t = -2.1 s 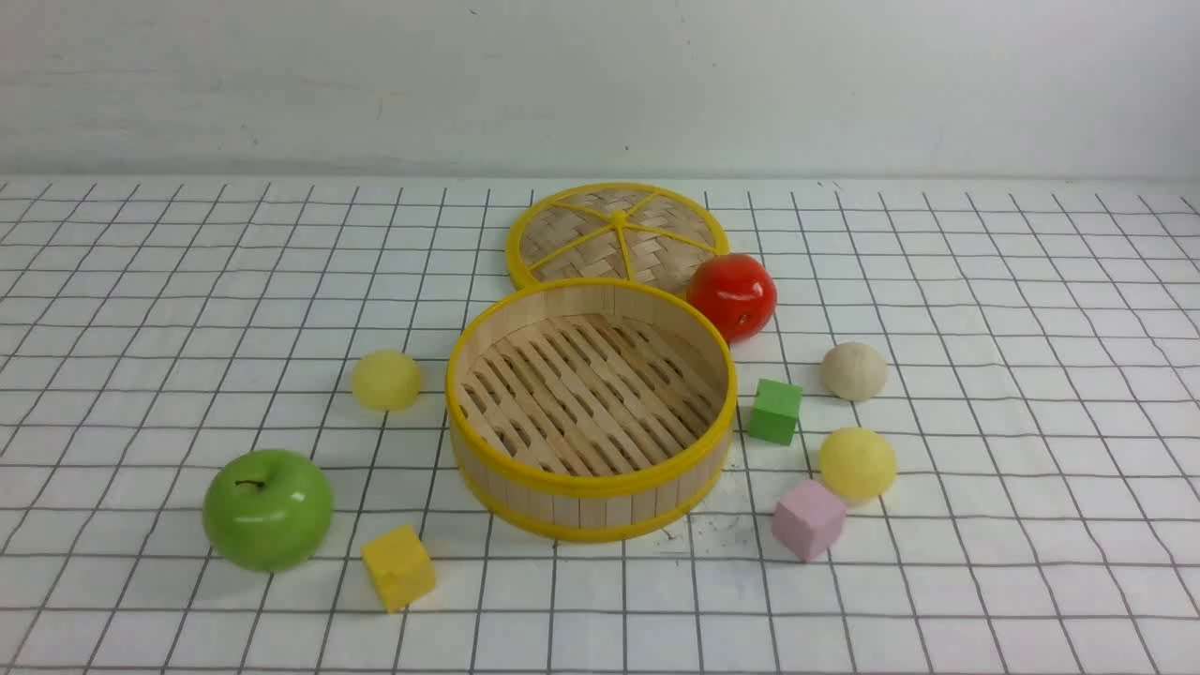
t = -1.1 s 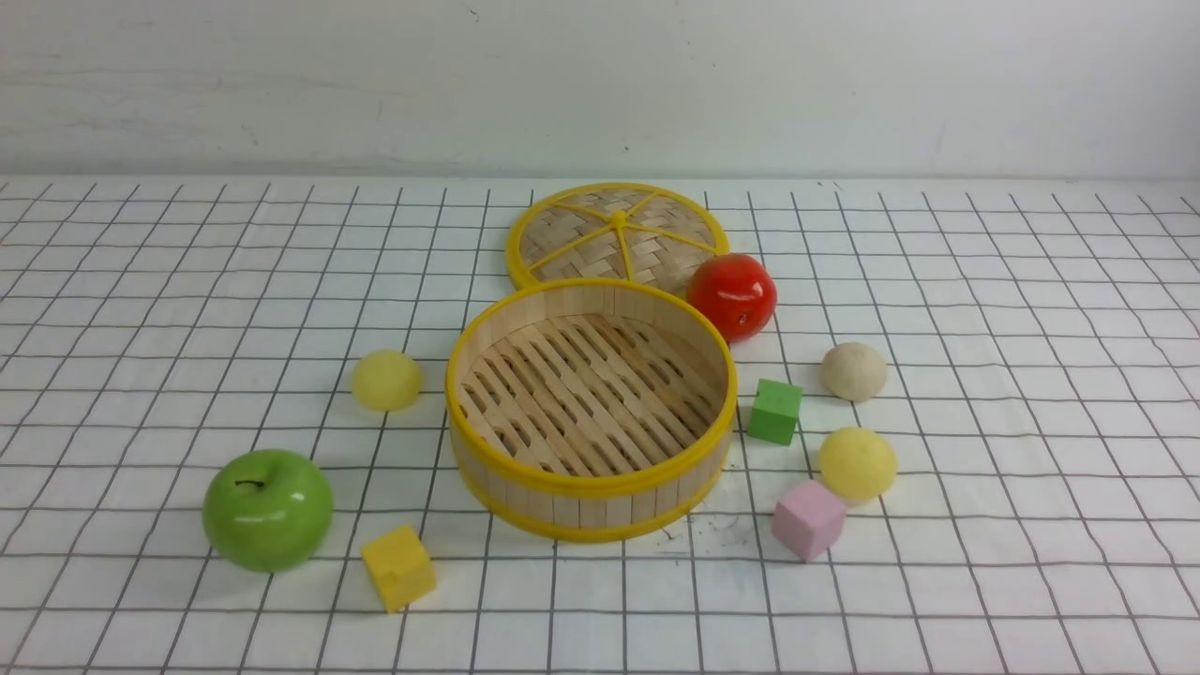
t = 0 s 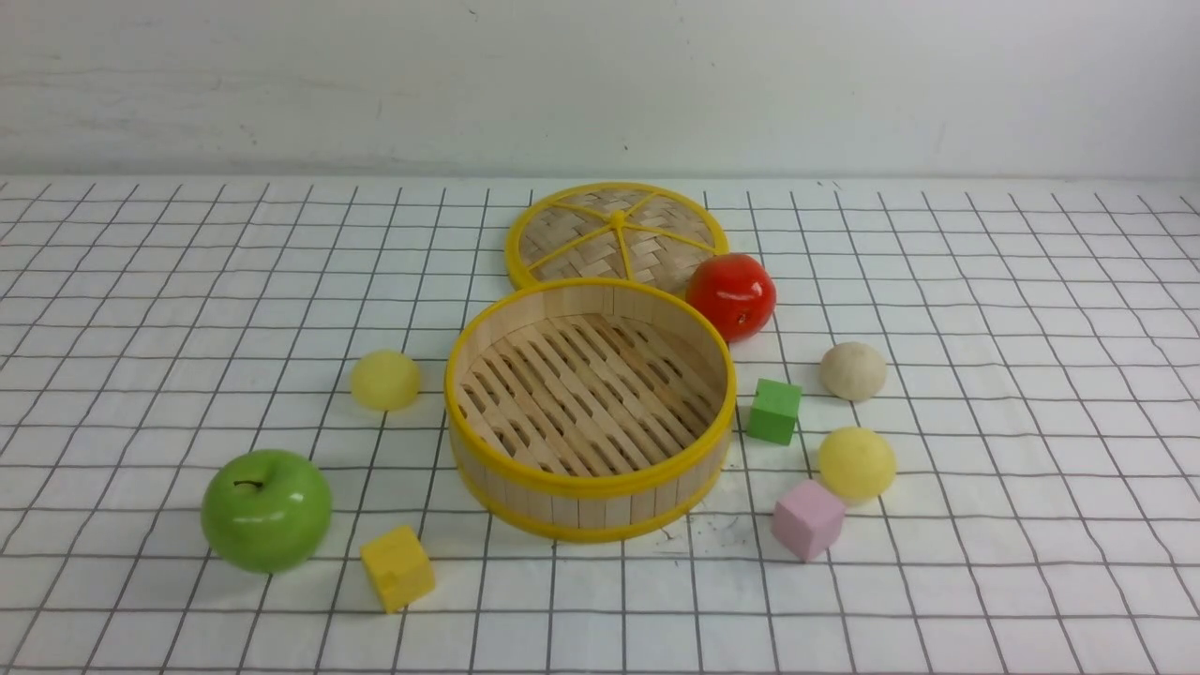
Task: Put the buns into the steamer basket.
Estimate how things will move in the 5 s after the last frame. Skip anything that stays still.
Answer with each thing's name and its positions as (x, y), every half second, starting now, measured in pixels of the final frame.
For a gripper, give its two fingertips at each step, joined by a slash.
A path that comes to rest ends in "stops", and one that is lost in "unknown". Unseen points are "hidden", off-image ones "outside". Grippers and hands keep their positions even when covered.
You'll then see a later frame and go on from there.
yellow bun: (386, 381) (386, 381) (386, 381) (386, 381) (386, 381) (386, 381) (386, 385) (383, 375) (394, 332) (491, 366) (513, 407)
robot's left gripper: outside outside (36, 617)/(81, 583) (224, 427)/(263, 409) (346, 349)/(380, 347) (359, 353)/(391, 351) (367, 371)/(396, 370) (378, 367)/(378, 367) (382, 304)/(382, 304) (517, 345)/(517, 345) (498, 394)/(515, 394)

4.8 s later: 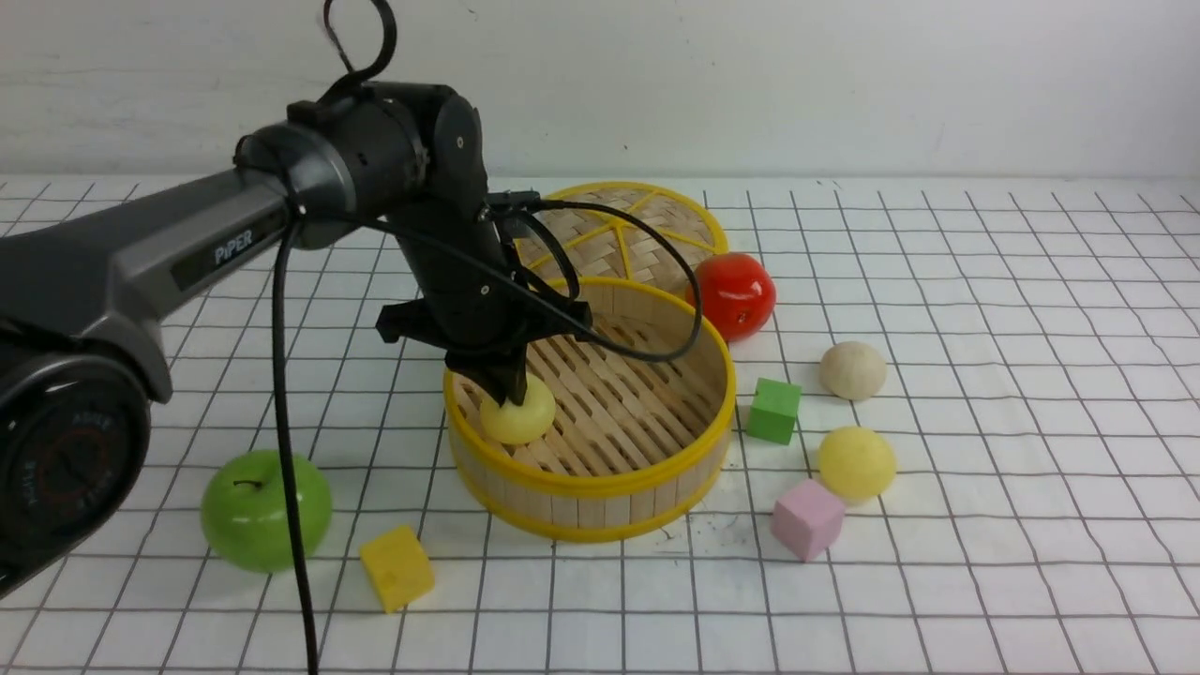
robot's left gripper: (516, 397)/(519, 397) (451, 384)/(500, 384) (376, 192)/(432, 190) (54, 150)/(102, 146) outside outside outside outside outside outside outside

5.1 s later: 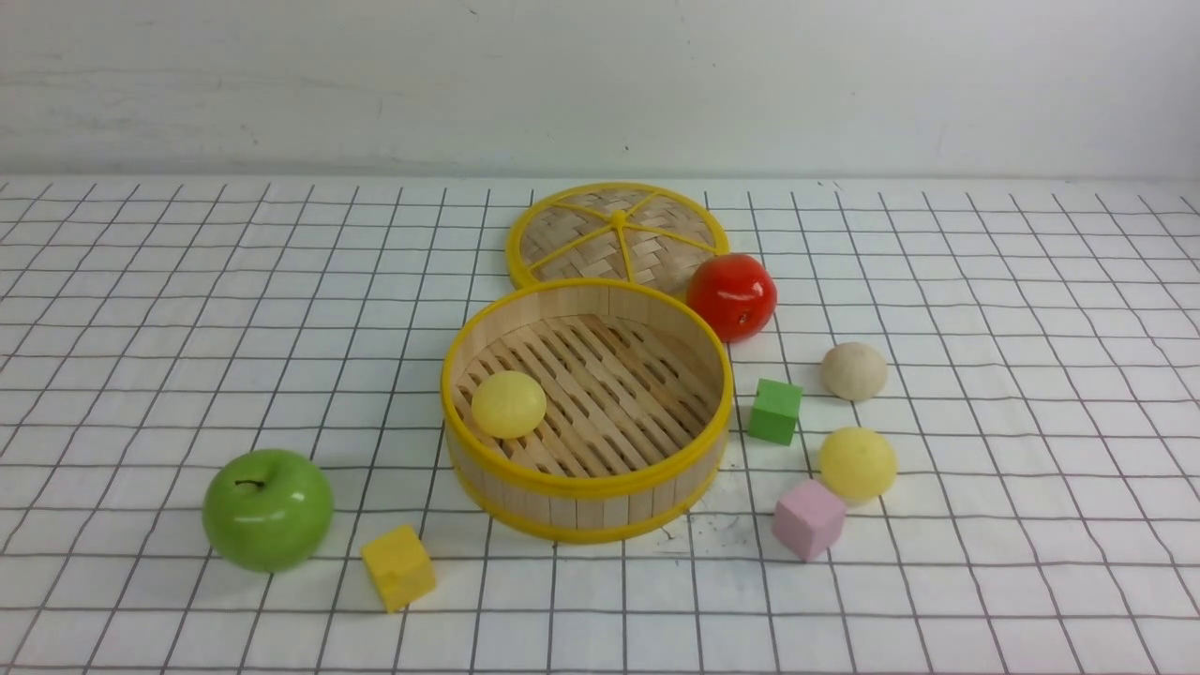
white bun: (853, 371) (853, 371) (853, 371) (853, 371) (853, 371) (853, 371) (853, 371) (853, 372) (853, 375) (860, 350) (816, 334)
robot's right gripper: outside outside outside (1156, 486)/(1194, 506) (998, 475)/(1027, 483) (909, 361)/(941, 359) (856, 357)/(887, 358) (849, 333)/(879, 335) (845, 360)/(868, 362) (858, 365)/(860, 365) (855, 291)/(858, 291)

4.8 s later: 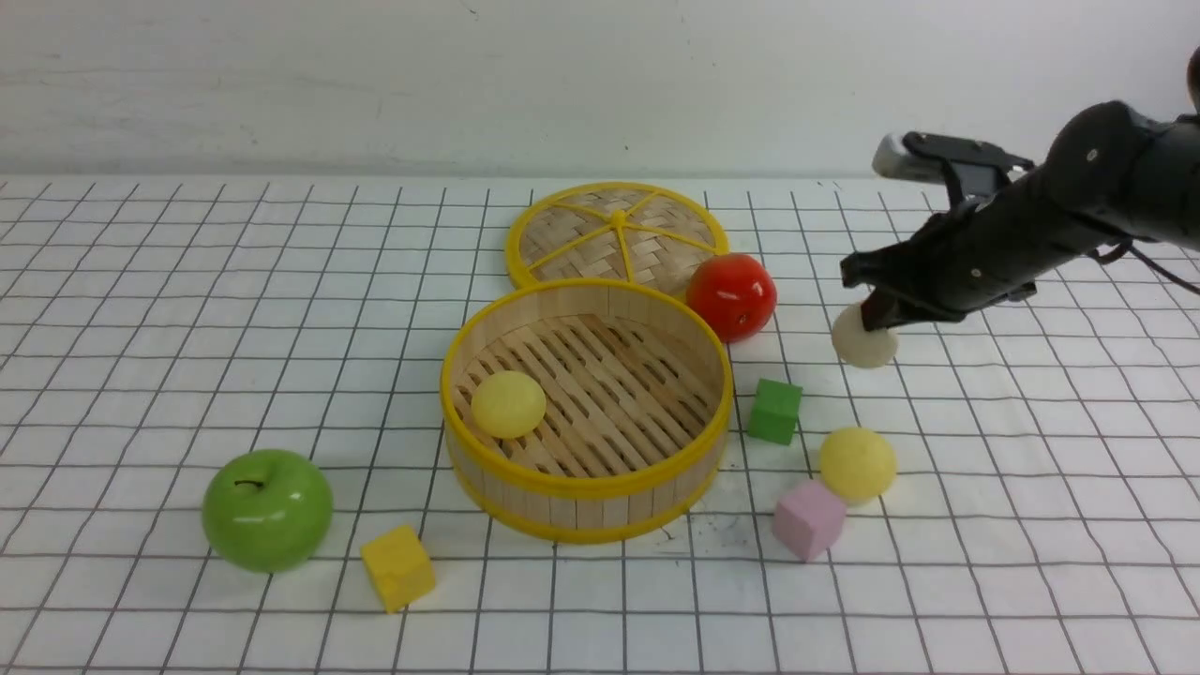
white bun: (864, 336) (745, 332) (648, 338) (647, 371) stops
yellow bun: (857, 463) (857, 463) (857, 463) (857, 463) (857, 463) (857, 464) (857, 465) (857, 466) (835, 432) (756, 365) (662, 405)
robot's right gripper: (868, 317)/(871, 317) (757, 299)/(760, 299) (654, 328)/(659, 327) (638, 357)/(676, 349) (746, 280)/(793, 265) (879, 365)/(932, 364) (826, 405)/(878, 393) (835, 460)/(863, 453) (852, 451)/(856, 450) (762, 348)/(765, 347) (635, 385)/(639, 384)

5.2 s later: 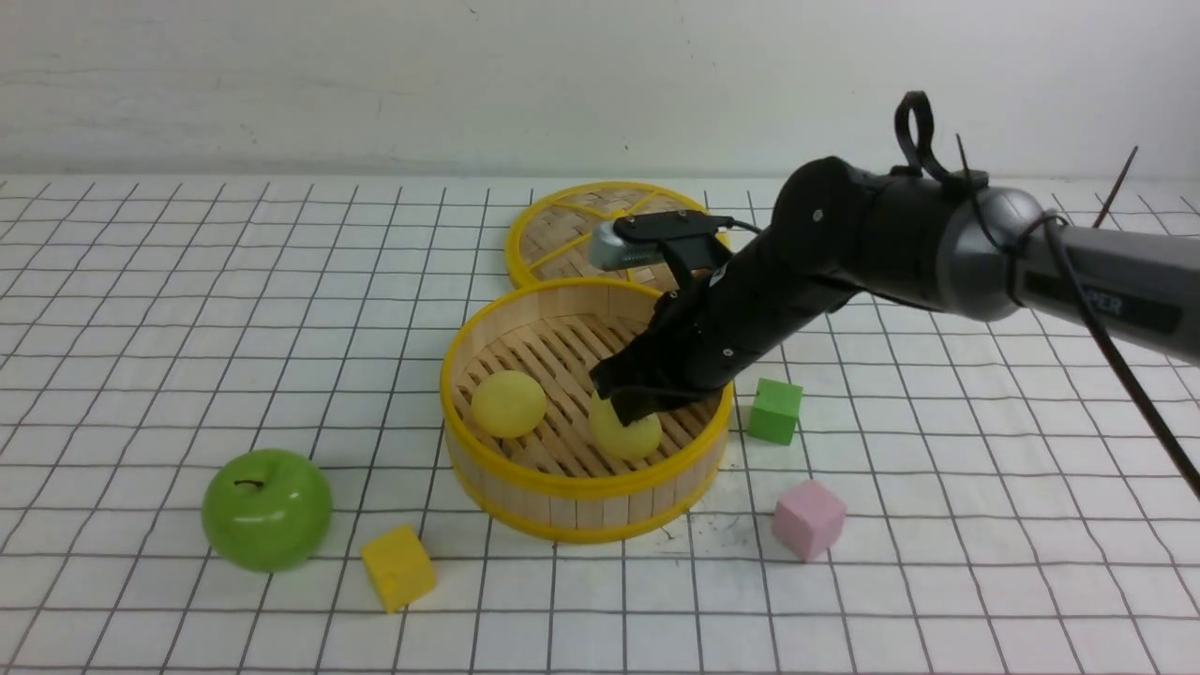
robot's right gripper: (622, 409)/(626, 407) (626, 412)/(670, 391) (888, 264)/(959, 241) outside outside outside outside stops

